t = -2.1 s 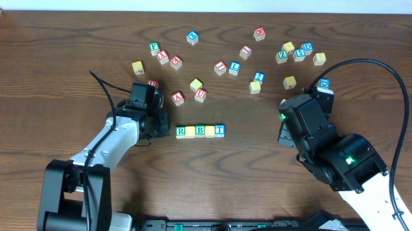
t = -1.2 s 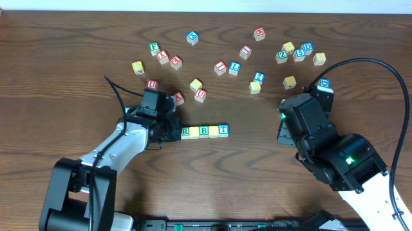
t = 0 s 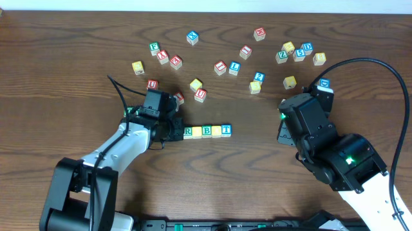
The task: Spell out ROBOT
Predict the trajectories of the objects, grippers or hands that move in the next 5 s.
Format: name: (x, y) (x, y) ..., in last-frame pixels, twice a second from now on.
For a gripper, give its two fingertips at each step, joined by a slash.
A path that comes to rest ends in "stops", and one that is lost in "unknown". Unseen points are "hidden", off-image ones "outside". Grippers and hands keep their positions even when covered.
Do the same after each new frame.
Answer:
robot's left gripper: (181, 131)/(182, 131) (183, 132)/(184, 132) (183, 133)/(184, 133) (182, 135)/(183, 135) (170, 127)/(171, 127) (160, 121)/(161, 121) (149, 118)/(150, 118) (149, 118)/(150, 118) (148, 121)/(149, 121) (142, 123)/(143, 123) (137, 127)/(138, 127)
robot's right gripper: (297, 120)/(297, 120) (297, 120)/(297, 120) (297, 120)/(297, 120) (298, 120)/(298, 120) (304, 119)/(304, 119) (282, 113)/(282, 113) (267, 106)/(267, 106) (252, 113)/(252, 113) (235, 131)/(235, 131) (225, 140)/(225, 140) (222, 145)/(222, 145)

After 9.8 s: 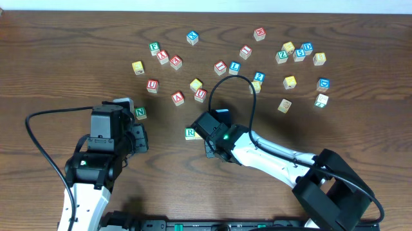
robot's left gripper: (138, 129)/(139, 129) (138, 130)/(139, 129) (138, 130)/(139, 130) (138, 130)/(139, 130) (138, 130)/(139, 130) (138, 130)/(139, 130) (138, 130)/(139, 130) (136, 129)/(137, 129) (120, 130)/(151, 127) stops
robot's right gripper: (220, 143)/(220, 143) (220, 143)/(220, 143) (220, 142)/(220, 142) (220, 141)/(220, 141) (220, 140)/(220, 140) (221, 140)/(221, 140) (223, 146)/(223, 146) (245, 131)/(247, 131) (248, 125)/(286, 125) stops

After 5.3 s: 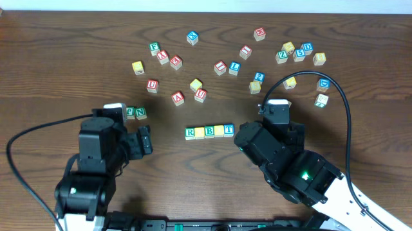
robot's left gripper: (117, 131)/(149, 128) (100, 144)/(135, 143) (95, 119)/(131, 122) (110, 132)/(140, 130) stops
robot's right gripper: (249, 124)/(287, 124) (250, 124)/(288, 124) (250, 124)/(288, 124) (250, 124)/(288, 124) (250, 124)/(288, 124) (252, 126)/(289, 126) (247, 124)/(281, 119) (288, 125)/(325, 120) (289, 133)/(325, 128) stops

